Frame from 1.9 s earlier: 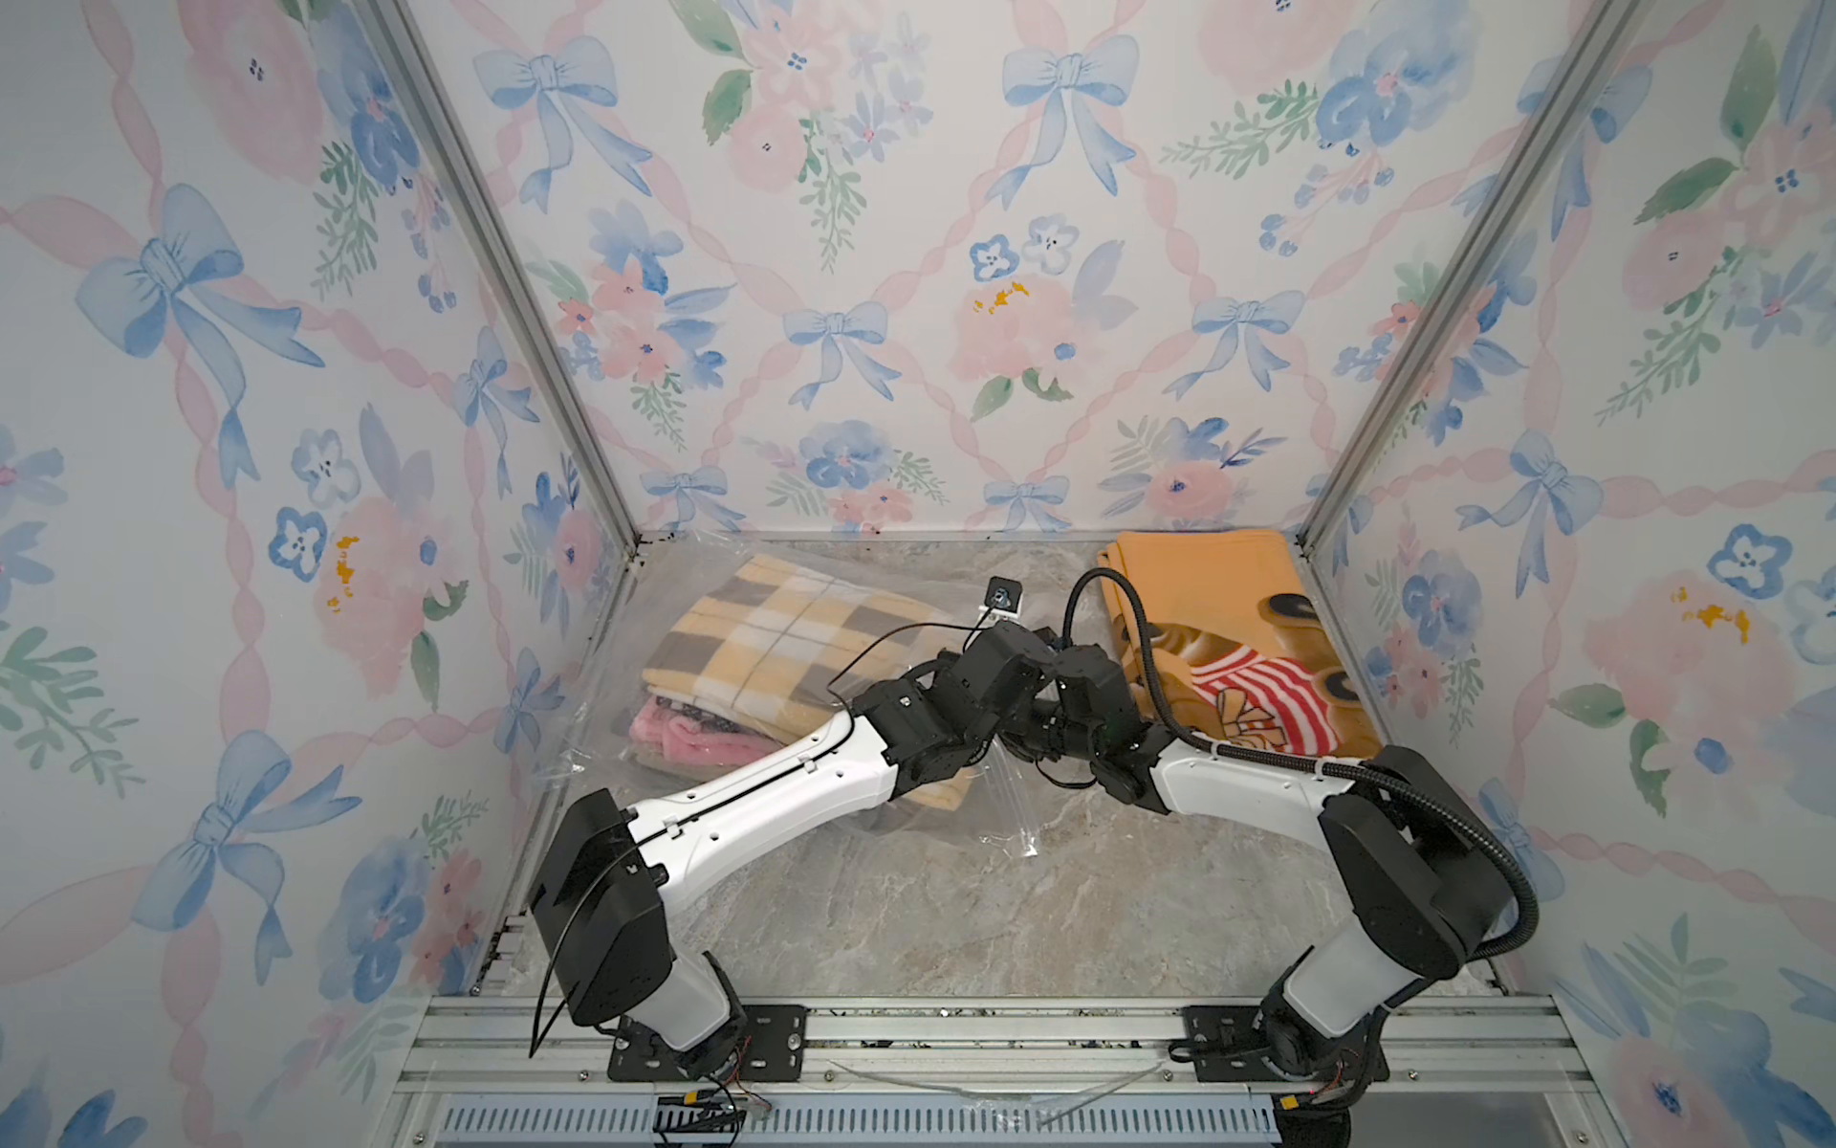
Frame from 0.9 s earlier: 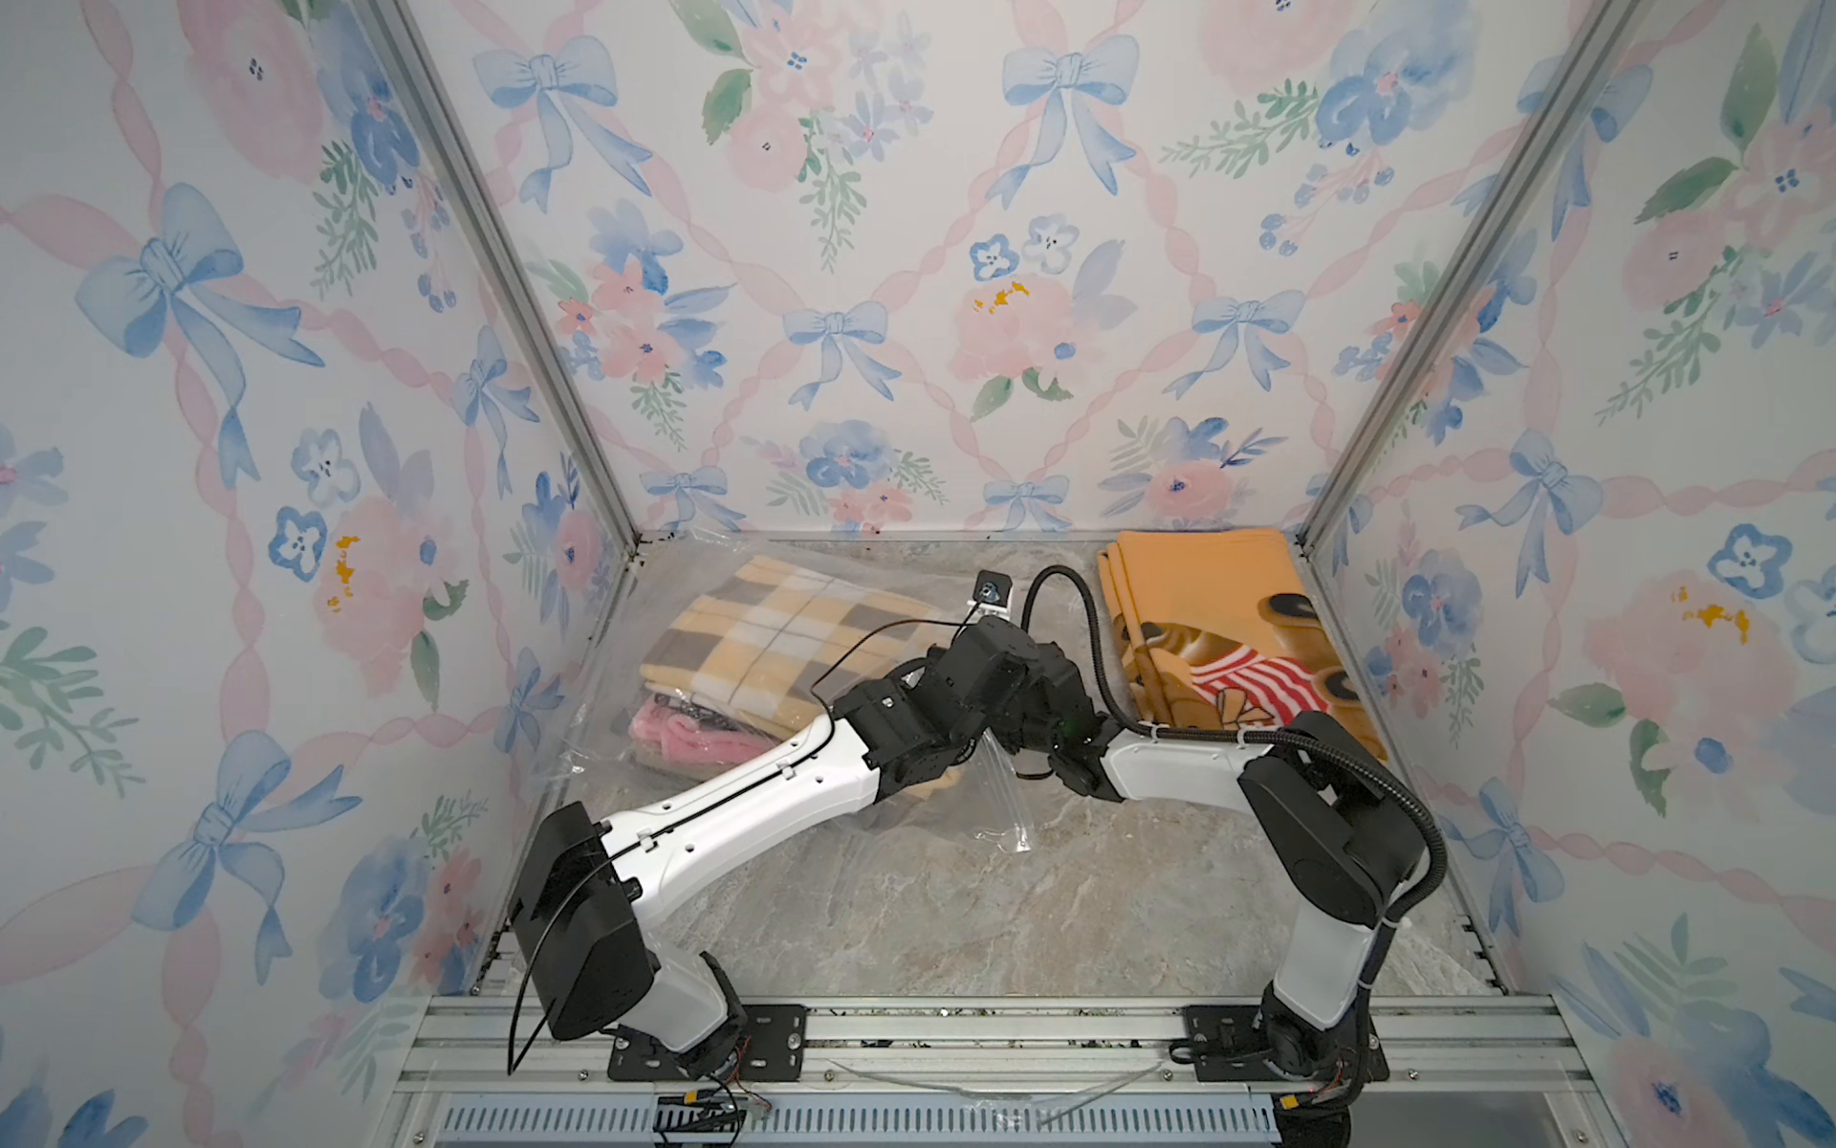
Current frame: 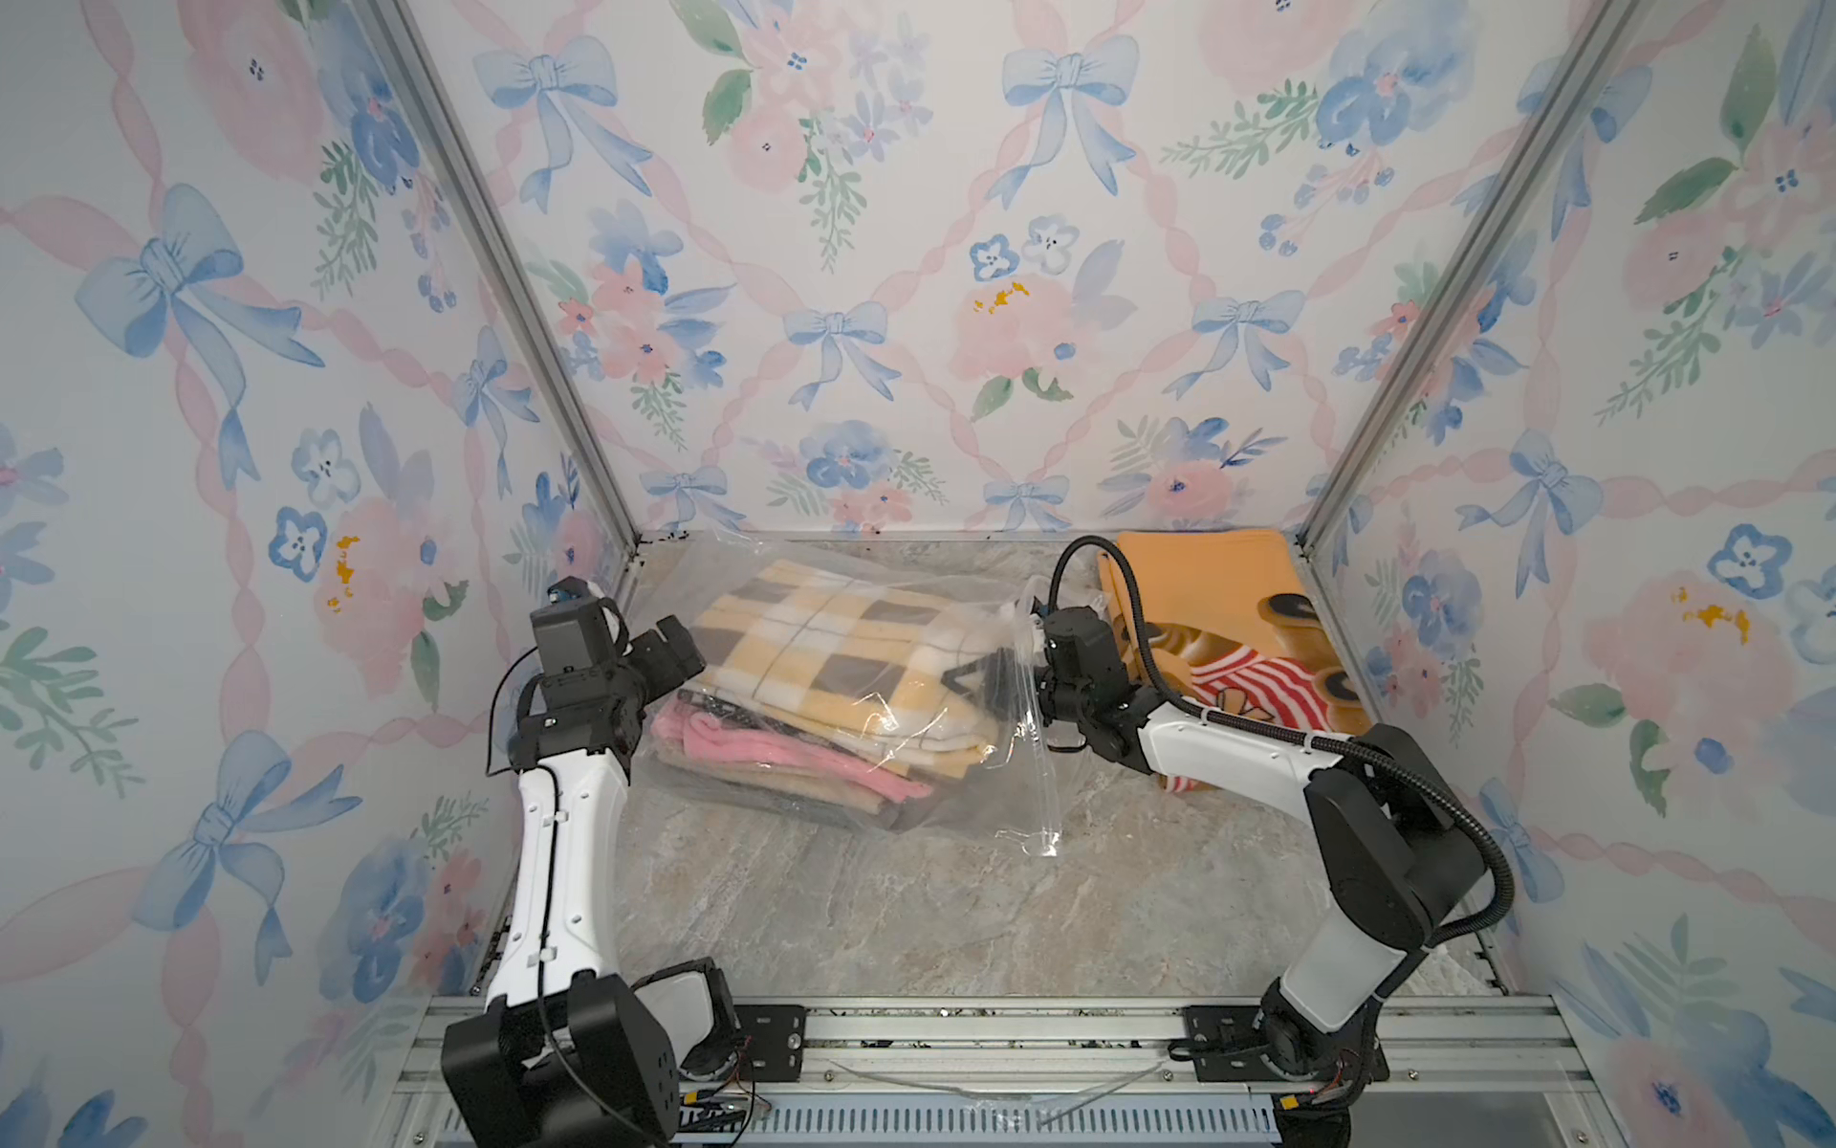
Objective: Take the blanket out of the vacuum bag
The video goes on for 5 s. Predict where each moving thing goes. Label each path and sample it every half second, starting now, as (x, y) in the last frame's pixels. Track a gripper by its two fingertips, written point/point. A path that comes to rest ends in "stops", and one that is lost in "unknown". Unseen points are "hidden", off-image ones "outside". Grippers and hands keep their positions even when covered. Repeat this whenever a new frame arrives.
yellow plaid blanket: (841, 666) (838, 666) (858, 660) (866, 657) (875, 657) (915, 664) (958, 673) (987, 676) (1003, 682) stops
clear plastic vacuum bag: (826, 697) (826, 697) (847, 693) (855, 692) (859, 692) (858, 702) (855, 715) stops
pink blanket: (795, 723) (795, 723) (817, 719) (826, 717) (832, 717) (827, 723) (817, 730) stops
robot's left gripper: (623, 672)/(690, 634) (589, 724)/(639, 671) (577, 736)/(632, 690) (647, 721)/(653, 716) (616, 715)/(617, 714) (596, 732)/(597, 730) (586, 735)/(587, 734) (575, 731)/(588, 718) (669, 606)/(730, 591) (1071, 658)/(1127, 688) (1076, 679)/(1081, 682)
robot's right gripper: (947, 679)/(952, 682) (949, 684)/(953, 687) (984, 669)/(988, 672) (978, 670)/(982, 672) (988, 669)/(993, 671) (1027, 660)/(1030, 664) (1075, 667)/(1079, 671) (1115, 680)/(1118, 685) (1117, 690)/(1121, 694) stops

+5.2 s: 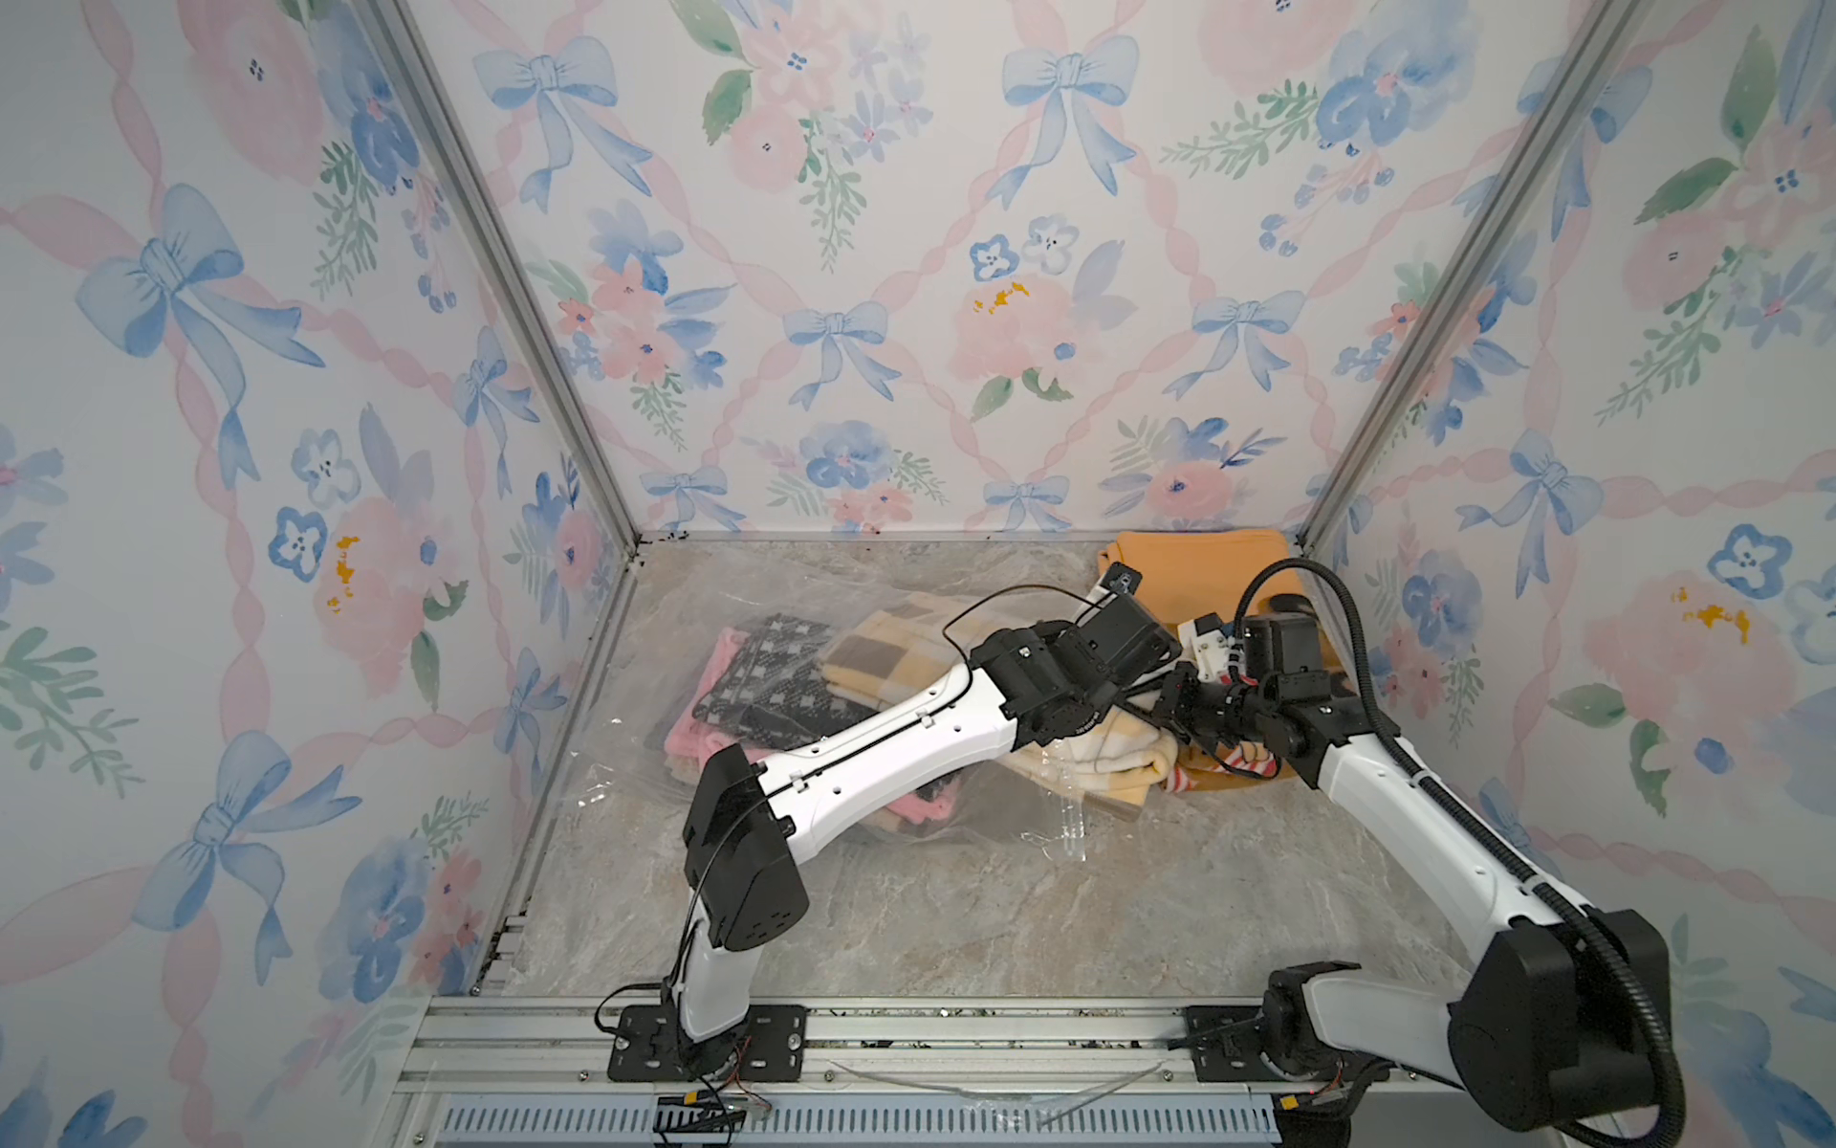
yellow plaid blanket: (1010, 692) (1036, 686) (1102, 680) (1146, 666) (1191, 644) (1238, 589) (1280, 530) (1285, 511) (1285, 494) (1262, 508) (1257, 465)
robot's left gripper: (1071, 652)/(1072, 653) (1042, 609)/(1044, 610) (1001, 595)/(1003, 596) (985, 597)/(986, 598) (964, 596)/(966, 597) (912, 596)/(914, 597) (918, 597)/(920, 598) (921, 599)/(923, 599) stops
robot's right gripper: (1119, 700)/(1123, 704) (1139, 658)/(1143, 662) (1165, 640)/(1168, 645) (1221, 619)/(1223, 625) (1280, 586)/(1282, 593) (1376, 526)/(1377, 534) (1411, 467)/(1412, 476) (1408, 453)/(1410, 460) (1394, 446)/(1396, 452) (1349, 452)/(1352, 458) (1335, 414)/(1339, 419)

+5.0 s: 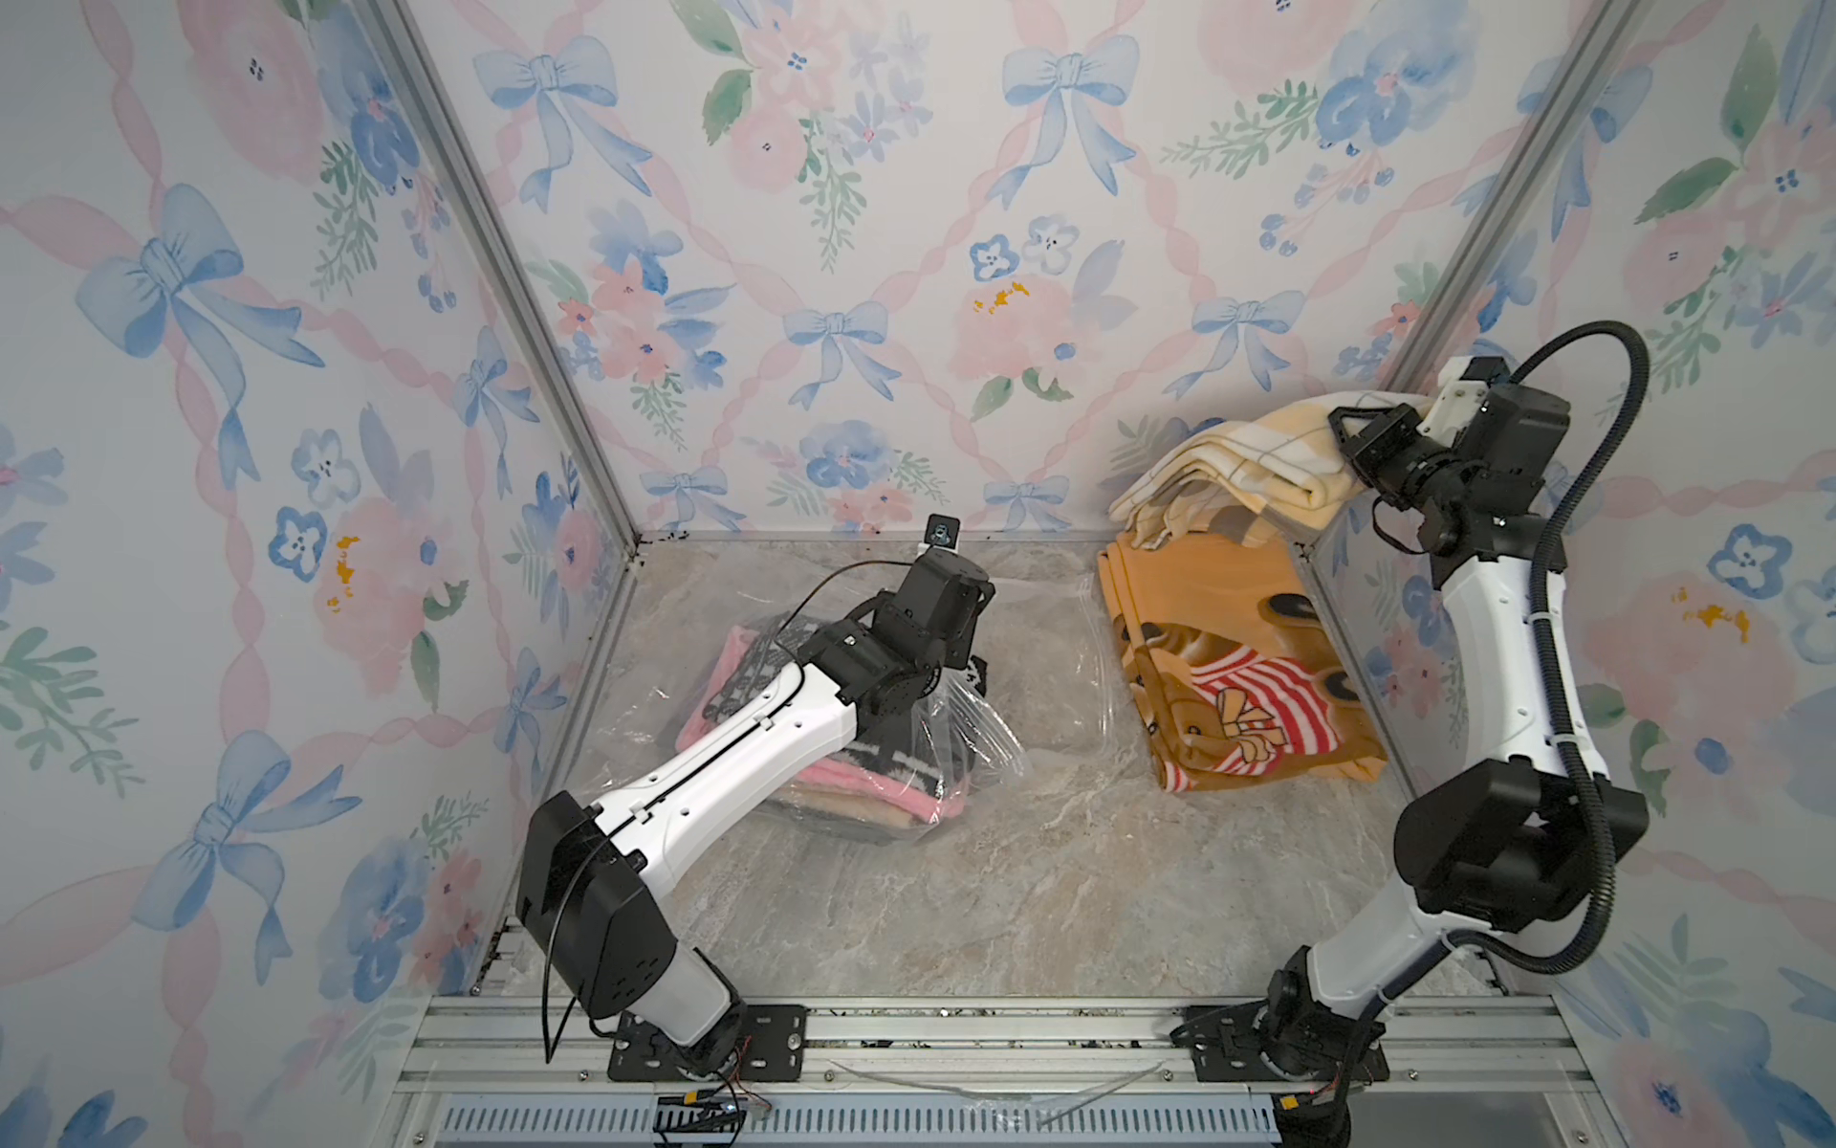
yellow plaid blanket: (1257, 465) (1243, 465) (1230, 493) (1228, 548) (1228, 584) (1228, 617) (1228, 631) (1228, 640) (1231, 646) stops
robot's left gripper: (932, 603)/(934, 604) (936, 599)/(938, 599) (940, 600)/(941, 601) (938, 604)/(939, 605) (930, 610)/(932, 610) (925, 616)/(927, 616) (921, 624)/(922, 624) (919, 623)/(921, 624) (919, 625)/(921, 625) (914, 633)/(916, 633) (905, 631)/(906, 631)
robot's right gripper: (1335, 414)/(1339, 419) (1320, 398)/(1324, 403) (1297, 458)/(1301, 462) (1312, 529)/(1316, 535) (1305, 614)/(1309, 621) (1294, 671)/(1299, 678) (1280, 708)/(1285, 716) (1263, 718)/(1288, 749) (1304, 740)/(1361, 783) (1319, 711)/(1349, 733) (1304, 752)/(1332, 771)

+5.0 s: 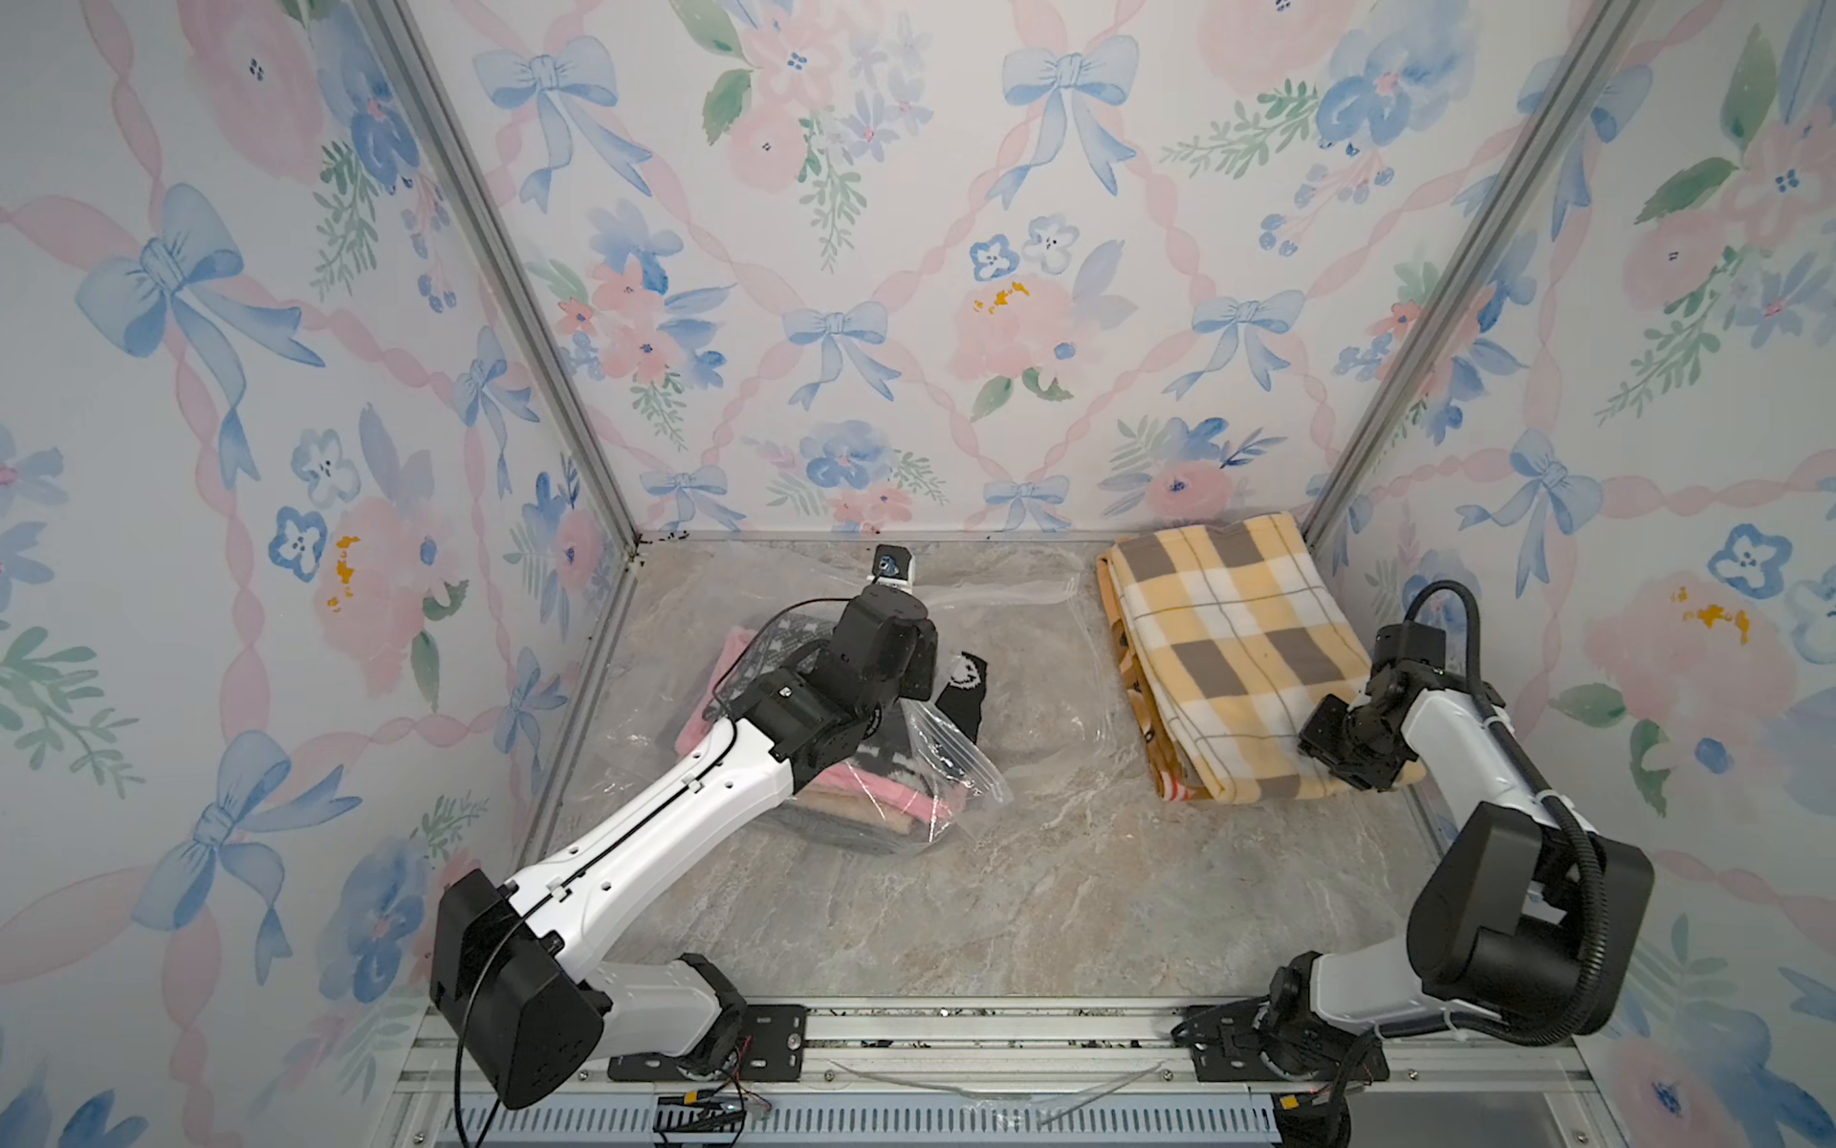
robot's left gripper: (905, 631)/(906, 631) (898, 628)/(900, 628) (905, 632)/(907, 632) (918, 627)/(919, 627) (925, 621)/(927, 621) (925, 625)/(927, 625) (919, 626)/(921, 627) (922, 627)/(924, 628) (927, 626)/(929, 627) (884, 629)/(886, 629) (869, 638)/(870, 638)
robot's right gripper: (1304, 752)/(1332, 771) (1318, 642)/(1406, 674) (1298, 540)/(1359, 559) (1282, 522)/(1326, 533) (1272, 547)/(1291, 552) (1253, 537)/(1255, 537) (1249, 504)/(1252, 504) (1270, 499)/(1272, 500) (1245, 527)/(1314, 537) (1132, 536)/(1198, 527) (1094, 591)/(1156, 573)

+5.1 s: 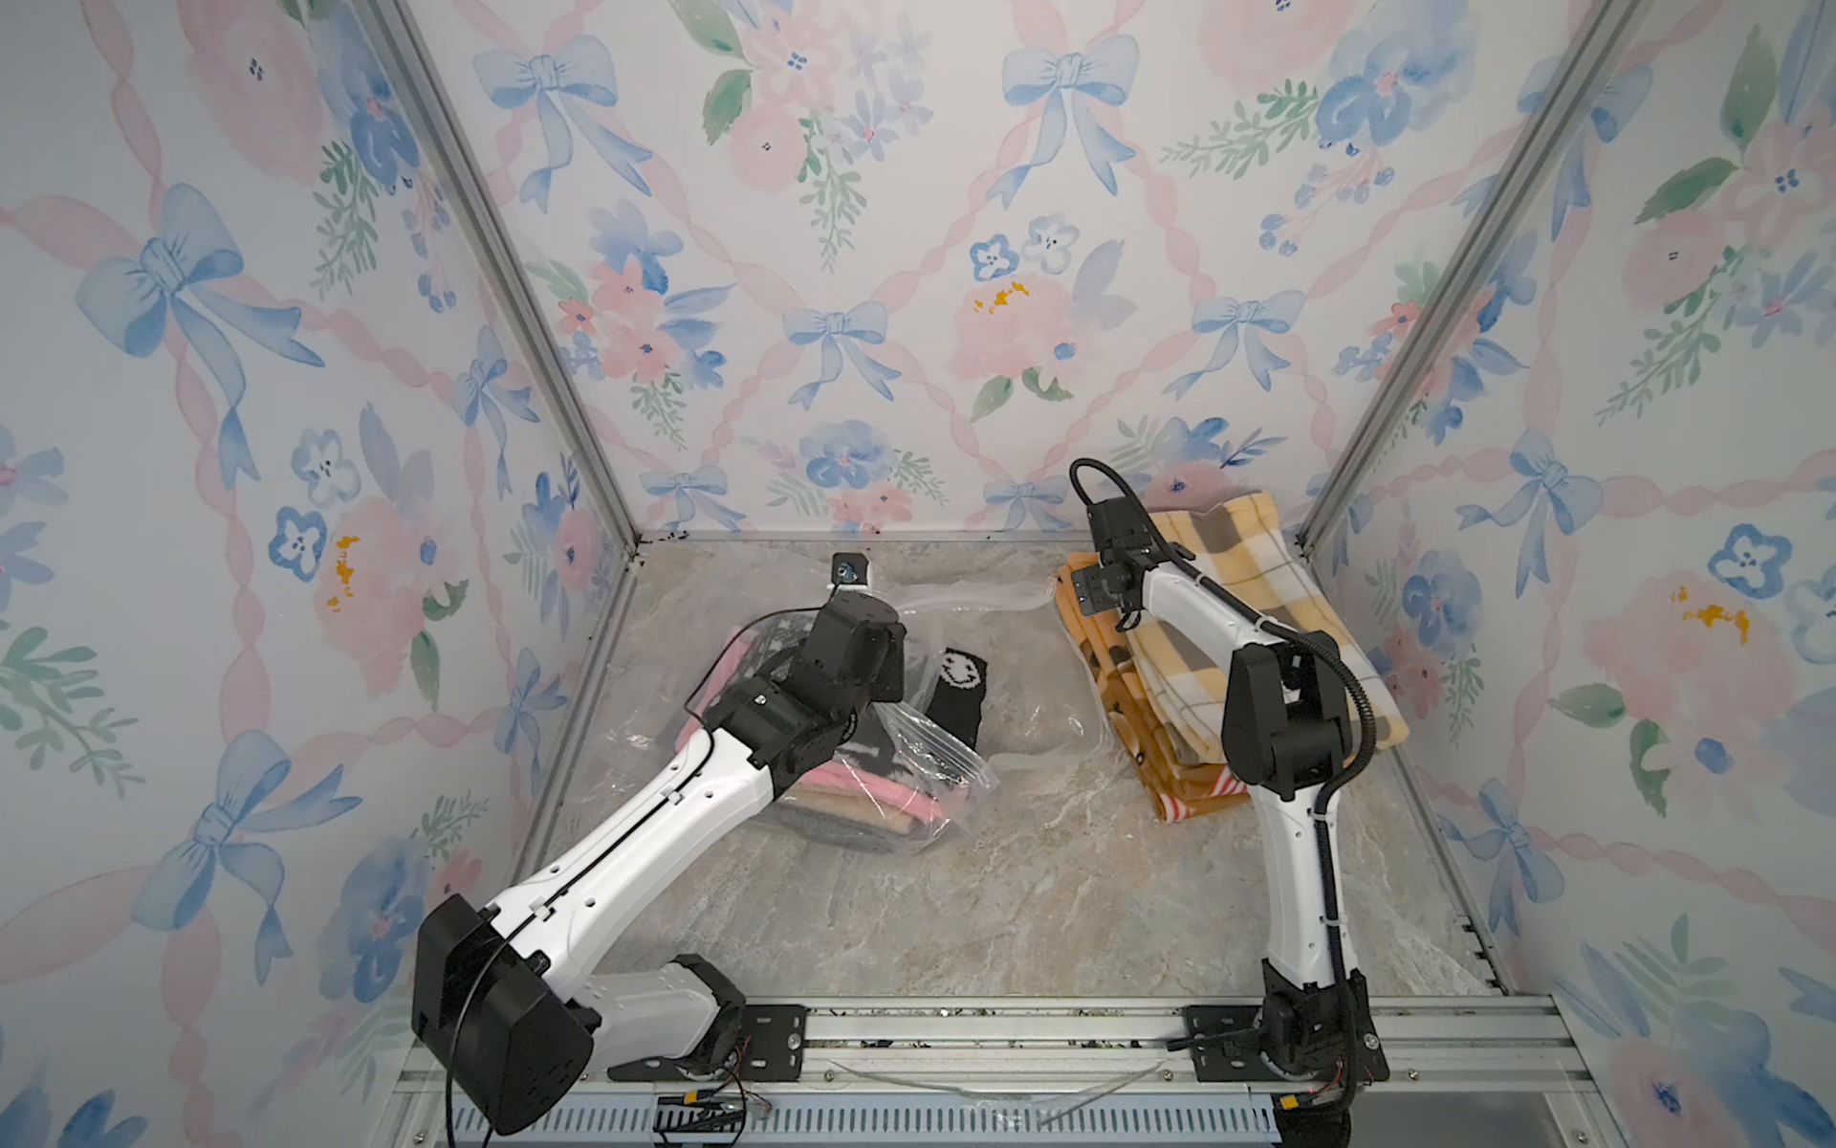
robot's left gripper: (869, 639)/(871, 639) (873, 641)/(874, 642) (873, 642)/(875, 642) (873, 642)/(875, 642) (873, 642)/(875, 642) (873, 643)/(875, 643) (872, 647)/(873, 647) (872, 647)/(874, 648) (874, 648)/(876, 648) (879, 645)/(881, 646) (908, 639)/(910, 639)
robot's right gripper: (1095, 591)/(1156, 573) (1109, 588)/(1169, 577) (1108, 586)/(1163, 578) (1110, 588)/(1155, 578) (1108, 592)/(1154, 579) (1136, 585)/(1140, 584) (1136, 568)/(1141, 567) (1054, 627)/(1104, 611) (1101, 581)/(1135, 581) (1113, 574)/(1172, 585) (1151, 699)/(1195, 719)

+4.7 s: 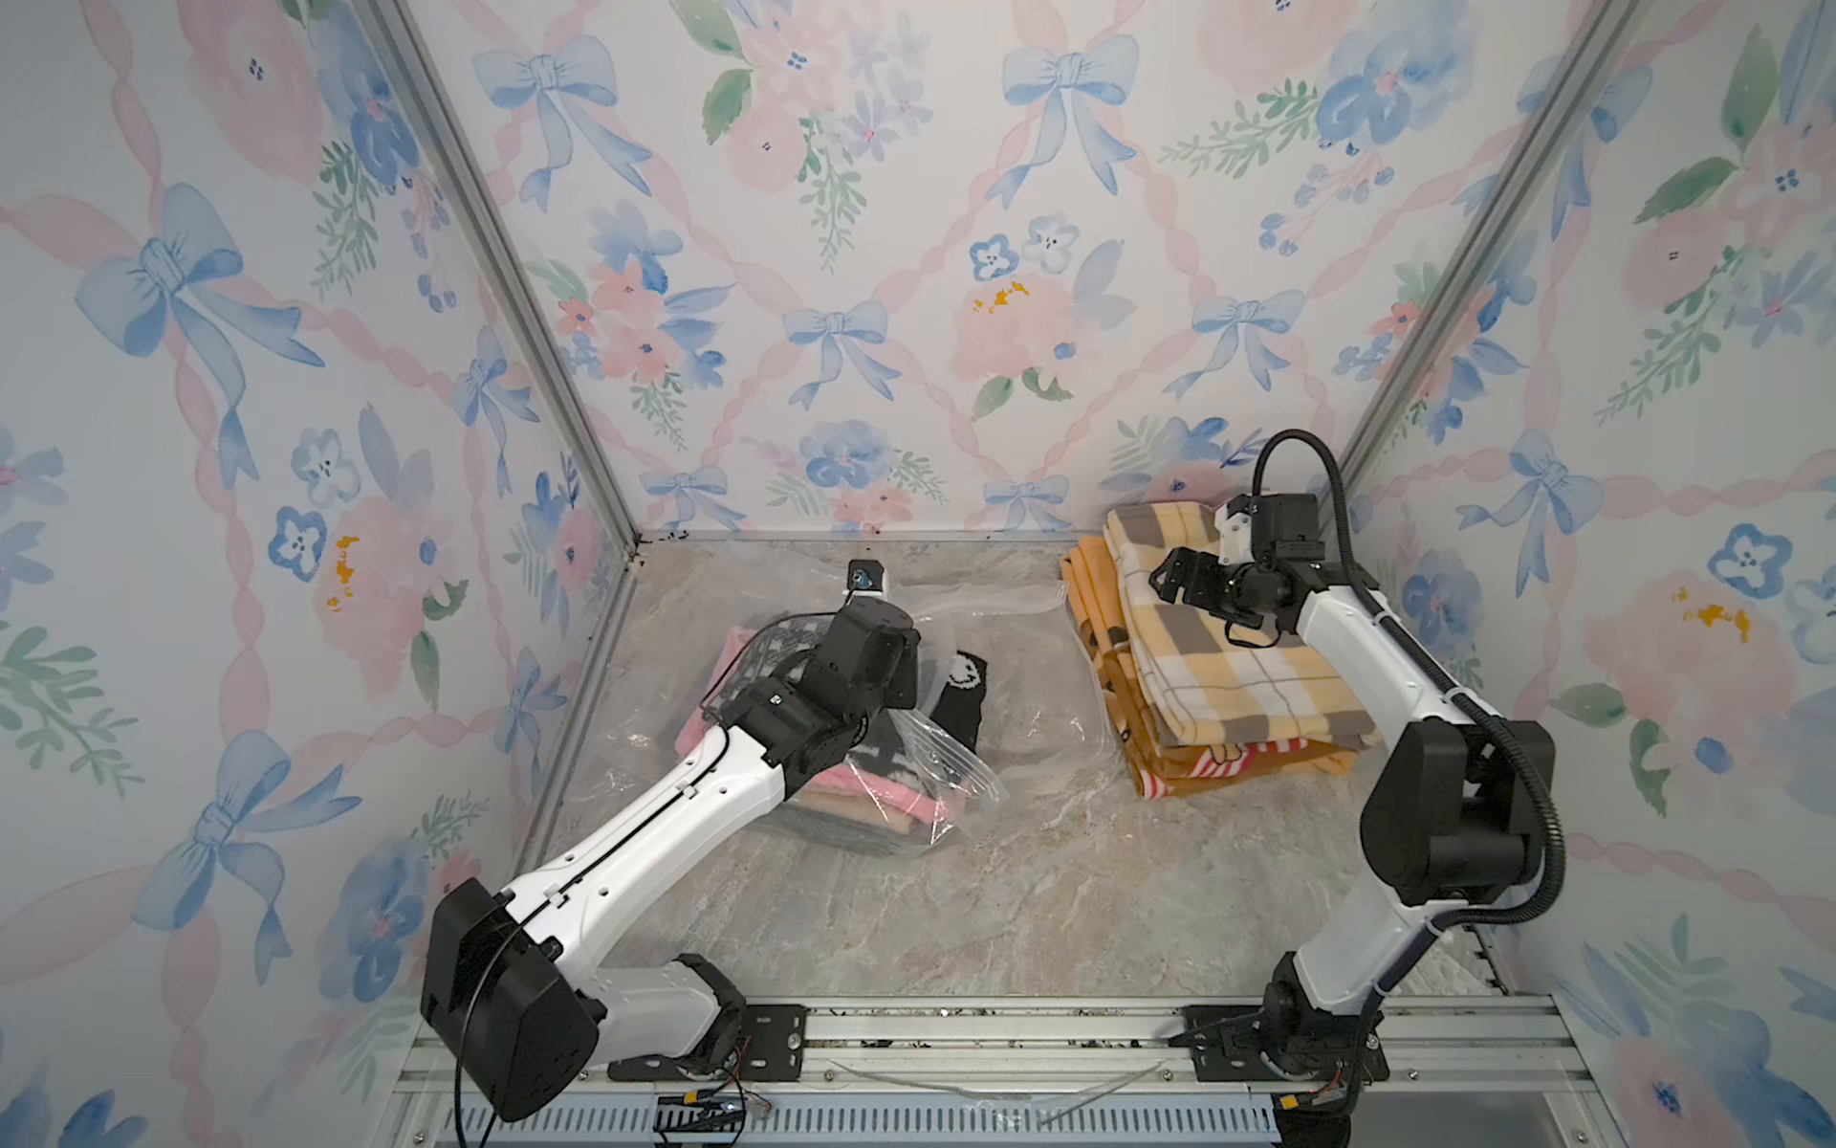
robot's left gripper: (886, 648)/(888, 648) (935, 635)/(937, 636) (970, 632)/(972, 633) (970, 648)/(972, 648) (957, 652)/(959, 653) (955, 654)/(956, 655) (965, 653)/(967, 654) (961, 655)/(962, 656) (959, 654)/(961, 655) stops
robot's right gripper: (1150, 581)/(1207, 600) (1147, 696)/(1195, 713) (1063, 701)/(1114, 713) (975, 712)/(1022, 732) (933, 717)/(975, 741) (926, 720)/(967, 745) (916, 713)/(952, 736) (911, 705)/(947, 725) (904, 690)/(941, 709) stops

